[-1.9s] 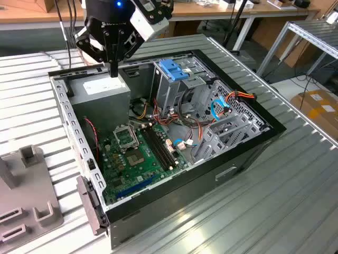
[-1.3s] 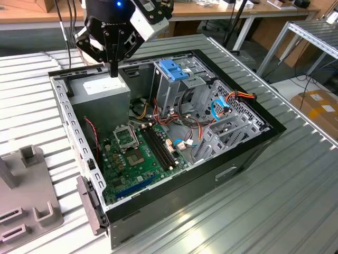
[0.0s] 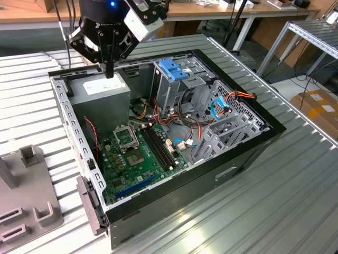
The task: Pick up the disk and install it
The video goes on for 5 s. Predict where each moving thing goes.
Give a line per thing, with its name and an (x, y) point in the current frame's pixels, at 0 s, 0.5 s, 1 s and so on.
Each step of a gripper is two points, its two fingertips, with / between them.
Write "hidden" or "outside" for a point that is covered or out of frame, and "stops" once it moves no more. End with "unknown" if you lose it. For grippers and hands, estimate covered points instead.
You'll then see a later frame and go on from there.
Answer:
gripper: (109, 77)/(109, 78) (106, 78)/(105, 78) (103, 79)/(102, 79) (100, 79)/(100, 79) (98, 80)/(98, 80) (97, 80)/(96, 80) (95, 80)/(95, 80) (94, 81)/(93, 81) (92, 81)/(91, 81) (88, 82)/(88, 82) (86, 82)/(86, 82)

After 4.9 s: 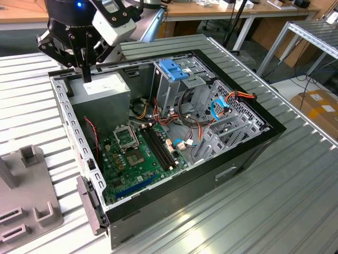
gripper: (87, 82)/(87, 82) (85, 83)/(84, 83) (83, 83)/(82, 83) (80, 84)/(79, 84) (78, 84)/(77, 84) (75, 85)/(75, 85) (73, 85)/(72, 85) (71, 86)/(71, 86) (67, 86)/(67, 86) (63, 87)/(63, 87) (62, 87)/(62, 87)

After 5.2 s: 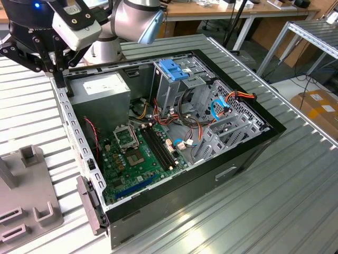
gripper: (61, 88)/(61, 88) (53, 89)/(53, 89) (46, 91)/(46, 91) (38, 93)/(38, 93) (30, 94)/(29, 95) (21, 96)/(21, 96) (15, 98)/(15, 98) (8, 99)/(8, 99) (1, 101)/(1, 101) outside outside

